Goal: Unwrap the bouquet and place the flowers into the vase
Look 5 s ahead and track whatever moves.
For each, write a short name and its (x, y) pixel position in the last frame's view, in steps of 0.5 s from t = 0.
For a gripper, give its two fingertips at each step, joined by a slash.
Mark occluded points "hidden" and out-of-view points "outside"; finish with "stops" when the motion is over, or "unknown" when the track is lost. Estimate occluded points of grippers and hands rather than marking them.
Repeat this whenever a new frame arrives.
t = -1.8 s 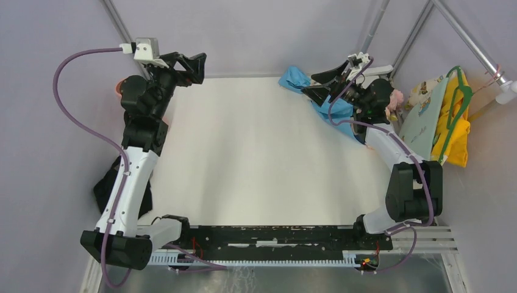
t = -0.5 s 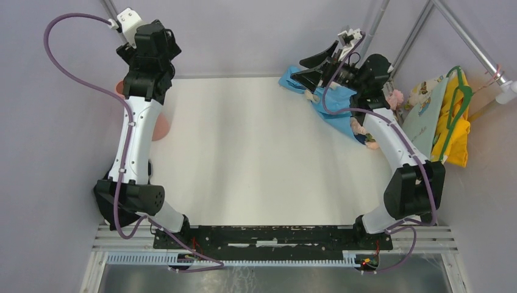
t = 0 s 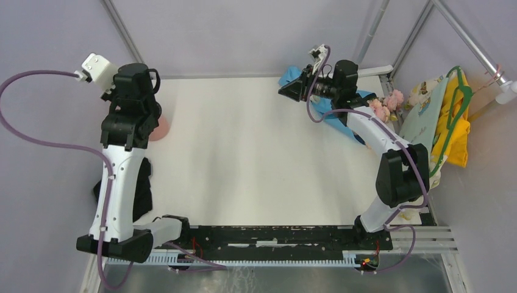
pink cylindrical vase: (143, 110) (143, 110) (143, 110) (143, 110) (143, 110) (143, 110) (143, 110) (147, 107) (155, 104) (172, 100) (199, 97)
robot's left gripper: (127, 89)/(127, 89) (127, 118)/(127, 118) (113, 143)/(113, 143) (120, 147)/(120, 147) (121, 146)/(121, 146) (121, 134)/(121, 134) (129, 124)/(129, 124) (134, 119)/(134, 119) (140, 116)/(140, 116) (161, 106)/(161, 106) (186, 102)/(186, 102)
robot's right gripper: (279, 92)/(281, 89) (268, 97)/(268, 97) (265, 100)/(265, 100) (263, 101)/(263, 101) (263, 105)/(263, 105) (262, 106)/(262, 106) (261, 107)/(261, 107) stops

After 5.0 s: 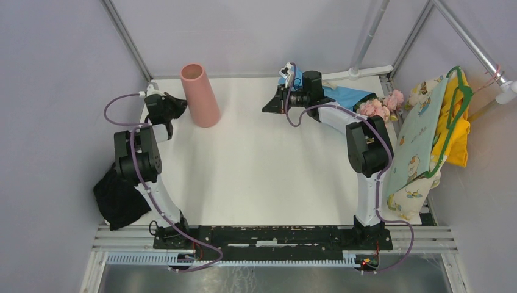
pink cylindrical vase: (201, 96) (203, 96) (204, 96) (209, 97) (220, 97) (231, 99) (239, 100) (245, 101) stops
cream ribbon: (312, 93) (312, 93) (312, 93) (312, 93) (312, 93) (312, 93) (312, 93) (312, 93) (312, 93) (312, 93) (310, 104)
robot's left gripper: (188, 101)/(188, 101) (188, 98)/(188, 98) (185, 95)/(185, 95) (190, 95)/(190, 95) (204, 94)/(204, 94) (225, 97)/(225, 97) (234, 101)/(234, 101) (214, 101)/(220, 97) (212, 88)/(220, 85) (215, 95)/(224, 92) (221, 95)/(231, 93)
robot's right gripper: (263, 110)/(263, 110) (266, 111)/(266, 111) (267, 112)/(267, 112) (268, 111)/(268, 111) (270, 111)/(270, 111) (274, 110)/(274, 110) (283, 108)/(283, 108) (295, 82)/(312, 80) (305, 95)/(320, 93) (310, 106)/(322, 104) (319, 120)/(319, 120)

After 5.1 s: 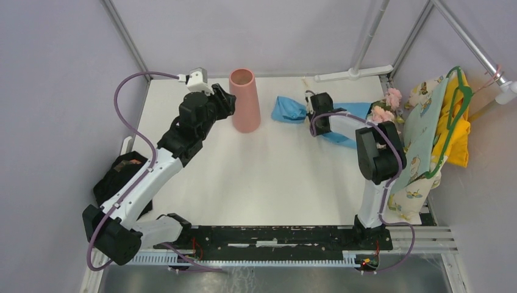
pink flower bouquet in blue paper: (347, 121) (333, 154) (331, 155) (331, 151) (314, 134) (310, 130) stops
cream ribbon: (309, 108) (294, 153) (291, 158) (295, 157) (291, 147) (292, 147) (292, 148) (292, 148) (292, 148) (292, 148) hidden
robot's left gripper: (224, 99)/(234, 96) (234, 105)/(244, 103) (259, 144)/(268, 145) (273, 163)/(281, 165) (278, 169)/(285, 171) (271, 162)/(279, 164) (249, 138)/(264, 139) (241, 136)/(257, 137) (239, 138)/(256, 138) (243, 145)/(259, 146) (240, 145)/(257, 146)
robot's right gripper: (319, 132)/(319, 132) (307, 178)/(307, 178) (303, 181)/(319, 173) (321, 179)/(338, 177) (313, 150)/(329, 148) (313, 135)/(333, 132) (307, 130)/(328, 124) (290, 143)/(310, 131) (287, 150)/(304, 138) (281, 142)/(294, 134) (277, 145)/(285, 139)

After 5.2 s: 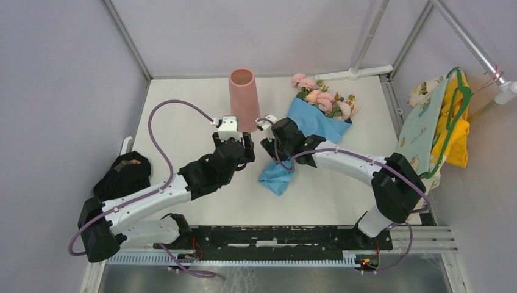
cream ribbon: hidden hidden hidden (291, 151) (292, 145) (293, 138) (303, 143) (299, 163) (297, 164) (296, 165) (290, 164)
robot's left gripper: (235, 143)/(252, 142) (231, 143)/(248, 142) (232, 144)/(249, 143) (262, 156)/(270, 157) (270, 162)/(277, 164) (273, 165)/(280, 166) (272, 164)/(279, 165) (265, 147)/(276, 149) (225, 133)/(240, 130) (222, 141)/(237, 139) (222, 142)/(237, 140)
robot's right gripper: (272, 154)/(280, 147) (279, 154)/(285, 148) (283, 150)/(283, 150) (282, 136)/(282, 136) (285, 108)/(285, 108) (309, 90)/(309, 90) (357, 89)/(358, 89) (316, 108)/(332, 104) (286, 164)/(298, 156) (280, 143)/(280, 143) (271, 122)/(279, 116)

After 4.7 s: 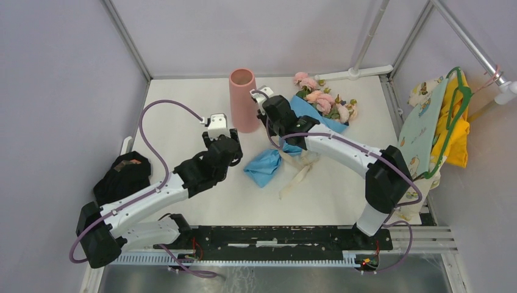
pink flower bouquet in blue paper: (307, 128) (306, 128) (306, 128) (306, 128) (306, 128) (308, 127) (309, 125) (309, 125) (309, 125) (313, 129) (317, 136)
cream ribbon: (296, 165) (289, 164) (289, 164) (288, 164) (288, 164) (289, 163) (289, 157) (337, 123) (393, 142) (417, 173) (372, 180)
robot's left gripper: (222, 142)/(237, 140) (225, 143)/(241, 141) (256, 146)/(260, 146) (267, 154)/(268, 154) (267, 157)/(268, 157) (269, 156)/(270, 156) (272, 155)/(273, 155) (273, 155)/(274, 155) (274, 156)/(275, 156) (282, 160)/(283, 160) (298, 172)/(298, 172)
robot's right gripper: (270, 123)/(273, 121) (280, 135)/(293, 127) (291, 148)/(296, 145) (279, 151)/(286, 148) (274, 156)/(279, 153) (283, 149)/(283, 149) (299, 123)/(299, 123) (392, 82)/(392, 82) (486, 93)/(486, 93) outside (365, 106)/(365, 106)

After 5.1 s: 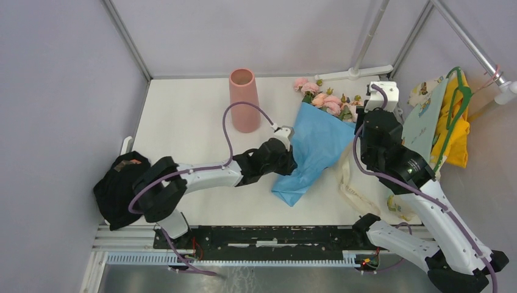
cream ribbon: (354, 180) (357, 181) (359, 183) (360, 185) stops
robot's left gripper: (295, 165)/(296, 165) (271, 147)/(276, 147) (235, 132)/(250, 132) (235, 135)/(251, 135) (238, 136)/(254, 137) (239, 137)/(255, 138) (239, 135)/(255, 135) (234, 135)/(250, 135) (232, 134)/(248, 134) (252, 136)/(267, 137) (276, 143)/(289, 146)
robot's right gripper: (369, 110)/(369, 110) (401, 112)/(404, 113) (375, 118)/(398, 122) (335, 152)/(354, 154) (327, 156)/(343, 159) (330, 155)/(331, 155) (304, 116)/(304, 116) (262, 134)/(262, 134) (247, 128)/(252, 126) (274, 104)/(287, 96) (289, 139)/(303, 135)

